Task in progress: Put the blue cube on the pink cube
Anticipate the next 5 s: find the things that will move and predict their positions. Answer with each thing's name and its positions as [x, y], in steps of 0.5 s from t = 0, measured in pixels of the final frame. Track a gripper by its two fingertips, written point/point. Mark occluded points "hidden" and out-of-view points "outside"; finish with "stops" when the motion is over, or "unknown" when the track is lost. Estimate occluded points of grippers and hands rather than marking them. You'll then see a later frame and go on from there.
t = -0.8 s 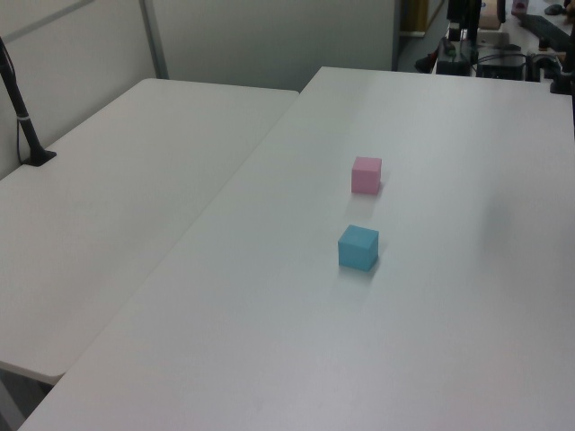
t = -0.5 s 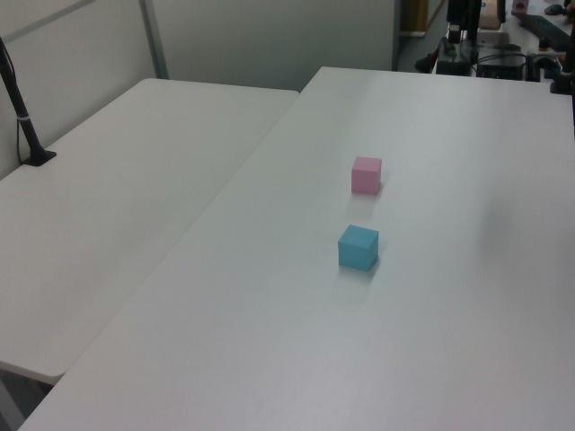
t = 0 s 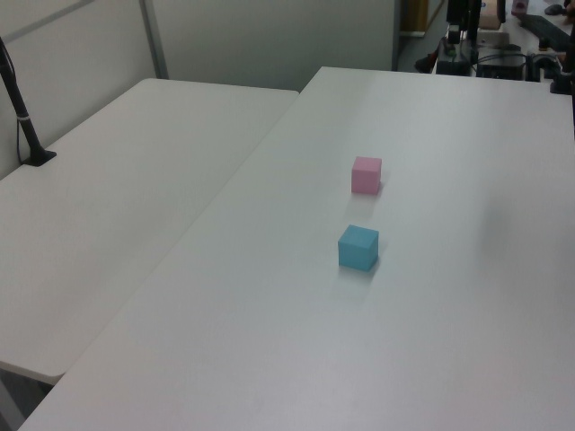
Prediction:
blue cube: [358, 248] [358, 248] [358, 248] [358, 248] [358, 248] [358, 248] [358, 248] [358, 248] [358, 248] [361, 239] [379, 188]
gripper: [462, 31]/[455, 44] [462, 31]/[455, 44] [464, 32]/[456, 44] [459, 39]/[453, 52] [405, 106]/[391, 125] [367, 163]/[350, 184] [358, 212]/[341, 235] [357, 225]/[340, 248] [359, 226]/[343, 251] [357, 234]/[346, 250] [376, 176]/[366, 189]

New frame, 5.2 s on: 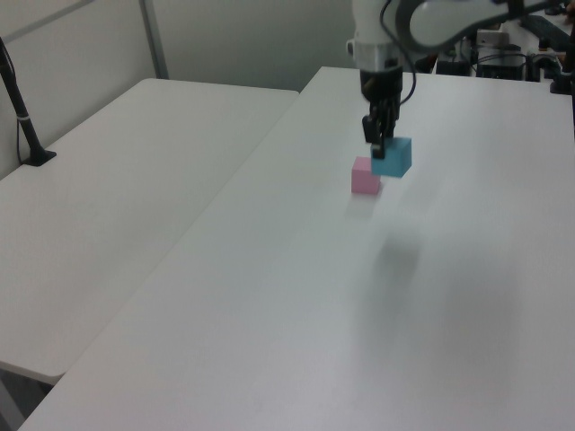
blue cube: [391, 156] [410, 115] [393, 118] [378, 133] [374, 150] [371, 153] stops
gripper: [388, 147]/[379, 159] [405, 107]/[400, 116] [390, 109]/[384, 118] [376, 124]/[370, 133] [371, 140]/[365, 150] [369, 143]/[362, 153] [367, 141]/[359, 152] [373, 110]/[357, 128] [454, 22]/[432, 37] [494, 3]/[477, 16] [463, 19]/[450, 32]

